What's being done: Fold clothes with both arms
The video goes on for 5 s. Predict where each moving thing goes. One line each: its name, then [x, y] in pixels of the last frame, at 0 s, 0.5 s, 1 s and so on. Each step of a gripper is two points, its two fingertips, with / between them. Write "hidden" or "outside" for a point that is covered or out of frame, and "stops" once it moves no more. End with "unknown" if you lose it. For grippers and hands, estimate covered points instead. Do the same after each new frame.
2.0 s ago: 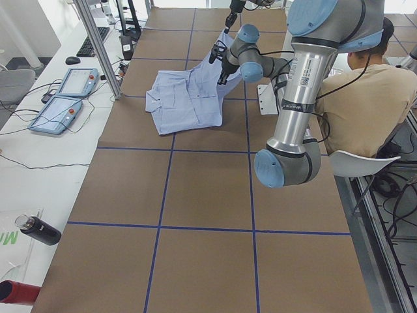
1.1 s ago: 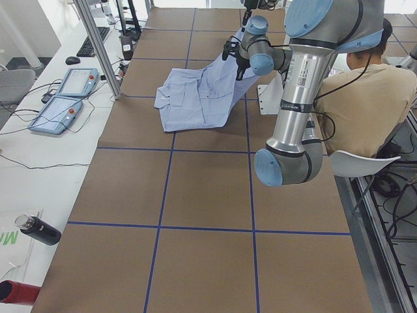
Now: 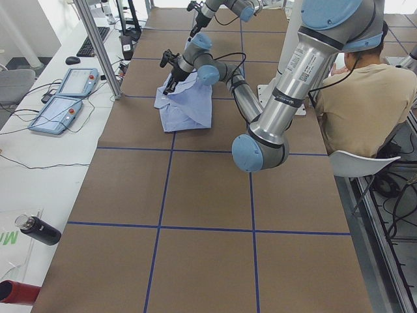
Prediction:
light blue shirt: [186, 102] [185, 101] [185, 99] [183, 99] [181, 100] [180, 100] [179, 100] [180, 100] [180, 100] [176, 104] [170, 109]
robot's left gripper: [161, 97]/[161, 97] [153, 115]/[153, 114] [153, 121]/[153, 120] [151, 122]/[153, 120] [159, 121]/[165, 110] [183, 128]/[189, 115] [201, 130]/[206, 117] [204, 130]/[208, 120] [207, 126]/[207, 124] [196, 131]/[196, 131] [146, 138]/[146, 138]
robot's right gripper: [187, 44]/[187, 44] [177, 58]/[177, 58] [172, 60]/[172, 60] [167, 63]/[169, 59] [166, 61]/[170, 53] [174, 55]/[177, 48] [175, 55]/[178, 48] [175, 56]/[178, 49] stops

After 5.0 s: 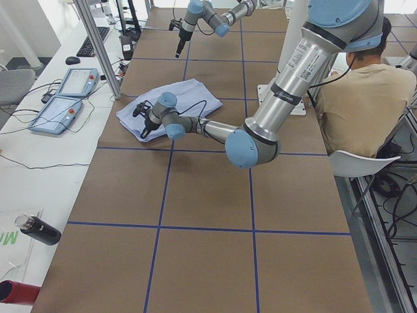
light blue shirt: [169, 109] [166, 110] [162, 112] [160, 113] [160, 113] [160, 113] [160, 113] [160, 112] [160, 112] [162, 111] [164, 110]
robot's left gripper: [144, 138]/[144, 137] [124, 124]/[126, 122] [128, 120]/[137, 109] [146, 118]/[154, 105] [150, 120]/[158, 107] [150, 120]/[158, 107] [150, 120]/[158, 107] [150, 120]/[158, 108] [151, 120]/[159, 108] [179, 120]/[184, 106] [208, 121]/[206, 107]
robot's right gripper: [177, 58]/[180, 51] [178, 59]/[180, 52] [182, 67]/[188, 61] [194, 81]/[202, 77] [200, 88]/[206, 85] [201, 90]/[207, 87] [201, 91]/[206, 88] [200, 92]/[204, 90] [202, 91]/[202, 90] [202, 85]/[202, 85] [202, 85]/[202, 85]

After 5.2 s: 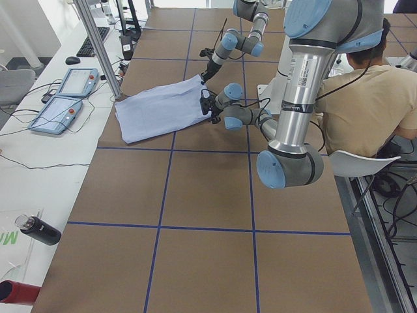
light blue shirt: [164, 110] [165, 109] [167, 109] [169, 107] [180, 104] [192, 100] [194, 99] [193, 100] [189, 102] [183, 104] [177, 106]
robot's left gripper: [211, 121]/[208, 108] [215, 116]/[212, 107] [217, 115]/[214, 108] [215, 109]/[215, 109] [219, 96]/[219, 96] [230, 86]/[230, 86] [235, 79]/[235, 79] [227, 82]/[227, 82] [202, 91]/[202, 91] [181, 94]/[181, 94] [168, 100]/[168, 100]
robot's right gripper: [202, 85]/[202, 85] [202, 85]/[202, 85] [202, 84]/[203, 84] [207, 83]/[207, 83] [220, 82]/[220, 81] [235, 75]/[236, 75] [231, 64]/[231, 64] [229, 61]/[229, 61] [209, 67]/[209, 67] [188, 69]/[188, 69] [173, 78]/[173, 78]

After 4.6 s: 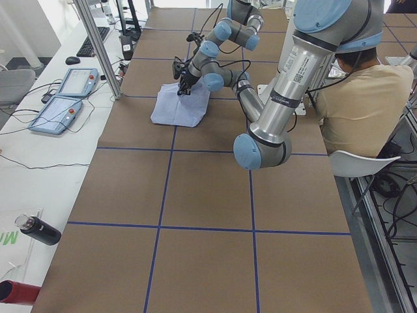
light blue shirt: [182, 104] [176, 107] [171, 109] stops
robot's left gripper: [178, 95]/[178, 94] [164, 102]/[164, 102] [151, 110]/[152, 108] [150, 107]/[154, 96] [154, 108]/[163, 97] [145, 134]/[160, 123] [158, 192]/[172, 174] [166, 213]/[177, 192] [184, 217]/[190, 193] [187, 218]/[192, 194] [189, 220]/[194, 196]
robot's right gripper: [184, 71]/[184, 71] [172, 79]/[172, 79] [169, 82]/[172, 80] [164, 78]/[172, 73] [172, 50]/[177, 43] [186, 13]/[186, 5] outside [216, 4]/outside [214, 6]/[214, 0] stops

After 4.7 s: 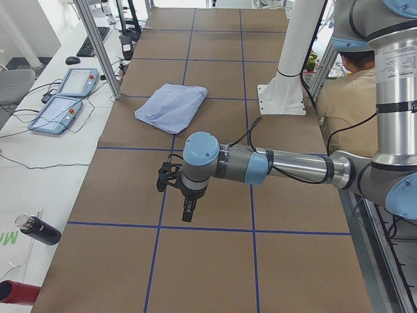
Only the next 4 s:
robot's left gripper: [188, 219]/[193, 196] [189, 220]/[194, 196] [189, 220]/[194, 196] [189, 220]/[194, 196] [189, 220]/[194, 196] [190, 220]/[195, 197] [192, 225]/[196, 201] stops

